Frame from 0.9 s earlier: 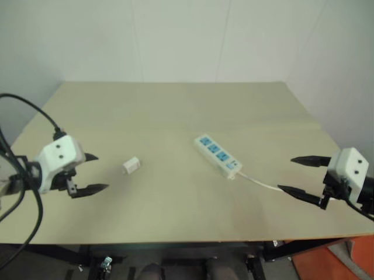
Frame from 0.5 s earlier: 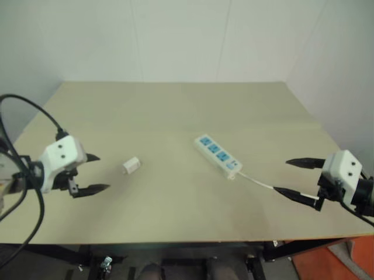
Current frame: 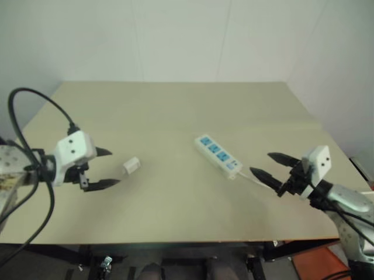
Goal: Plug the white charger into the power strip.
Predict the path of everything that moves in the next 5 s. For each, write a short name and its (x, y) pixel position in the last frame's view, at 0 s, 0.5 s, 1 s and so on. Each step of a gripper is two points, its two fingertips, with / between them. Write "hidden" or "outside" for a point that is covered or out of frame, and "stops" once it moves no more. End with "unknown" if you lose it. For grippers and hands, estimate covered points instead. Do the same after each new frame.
white power strip with blue sockets: (218, 156) (217, 156) (216, 156) (215, 156) (212, 156) (191, 176) (182, 188) (181, 191) stops
left gripper: (113, 153)/(121, 180) (122, 150)/(130, 177) (131, 146)/(138, 173) (137, 144)/(144, 171) (136, 143)/(143, 171) (119, 139)/(128, 163) (121, 134)/(129, 154) (123, 148)/(133, 163) (125, 155)/(138, 168) (124, 157)/(137, 168) (127, 157)/(138, 166)
right gripper: (267, 154)/(250, 167) (254, 156)/(237, 167) (241, 158)/(224, 167) (233, 160)/(215, 169) (231, 159)/(214, 169) (214, 168)/(205, 187) (203, 176)/(199, 198) (203, 180)/(200, 203) (202, 182)/(198, 205) stops

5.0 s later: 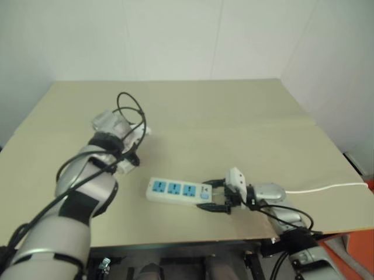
white charger: (127, 165) (165, 144) (193, 149) (194, 169) (184, 183) (179, 189) (177, 188) (172, 192) (173, 192) (172, 198) (172, 198)
white power strip with blue sockets: (179, 192) (173, 192) (168, 193) (166, 194) (165, 195) (165, 195) (165, 195) (163, 196) (164, 197) (164, 203) (163, 202)
left gripper: (127, 157)/(138, 166) (169, 134)/(176, 141) (200, 137)/(204, 146) (202, 160)/(204, 170) (192, 176)/(193, 187) (187, 182)/(187, 193) (185, 181)/(185, 191) (180, 186)/(180, 197) (180, 186)/(181, 197) (165, 197)/(165, 216) (168, 191)/(167, 218)
right gripper: (201, 183)/(196, 205) (195, 182)/(190, 205) (190, 182)/(185, 205) (188, 182)/(184, 206) (188, 183)/(183, 206) (188, 183)/(183, 207) (188, 184)/(183, 207) (186, 185)/(181, 208) (186, 186)/(182, 209) (184, 189)/(182, 213) (183, 189)/(182, 214)

